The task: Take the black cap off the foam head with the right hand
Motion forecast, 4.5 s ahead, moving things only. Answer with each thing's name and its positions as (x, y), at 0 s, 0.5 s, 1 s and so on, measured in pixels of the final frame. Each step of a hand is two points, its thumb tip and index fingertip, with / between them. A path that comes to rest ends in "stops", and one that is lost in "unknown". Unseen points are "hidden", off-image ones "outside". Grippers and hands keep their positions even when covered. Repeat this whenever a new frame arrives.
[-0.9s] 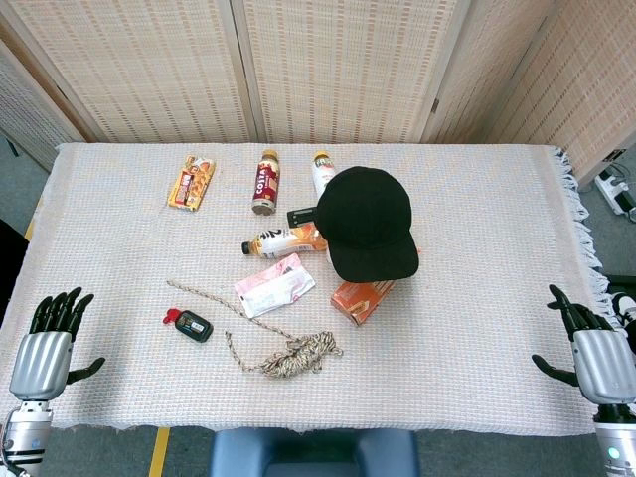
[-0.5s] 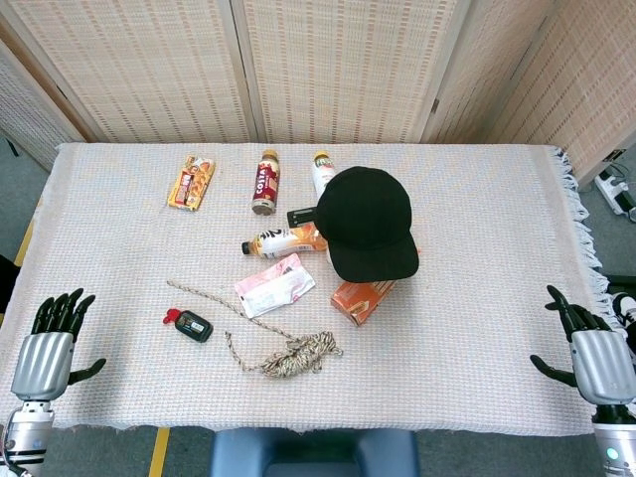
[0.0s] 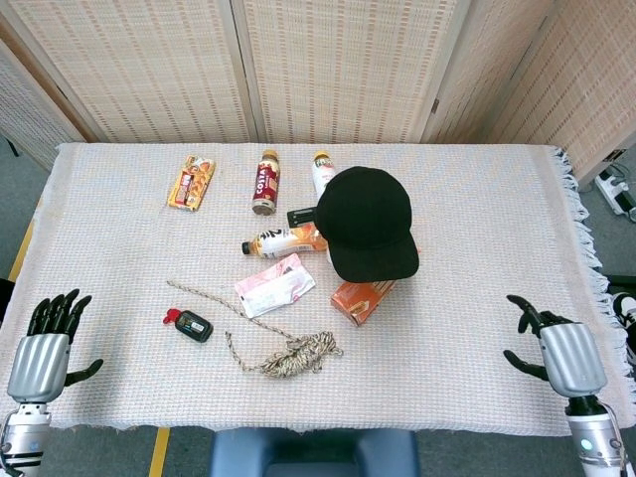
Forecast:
black baseball cap: (367, 224) (367, 224) (367, 224) (365, 222) (365, 202) (391, 177) (439, 188) (463, 223) (462, 232) (457, 231)
left robot hand: (102, 360)/(91, 296) (97, 361)/(85, 297) (97, 361)/(86, 298) (97, 362)/(86, 298) (100, 361)/(88, 297) (104, 362)/(94, 297) (109, 361)/(101, 296) stops
right robot hand: (504, 352)/(507, 296) (435, 311)/(435, 284) (410, 286)/(411, 255) (403, 269)/(401, 245) (412, 242)/(410, 231) (438, 208)/(439, 198) (476, 206)/(476, 192) (501, 247)/(499, 234) (492, 257)/(491, 242) (475, 270)/(481, 219)

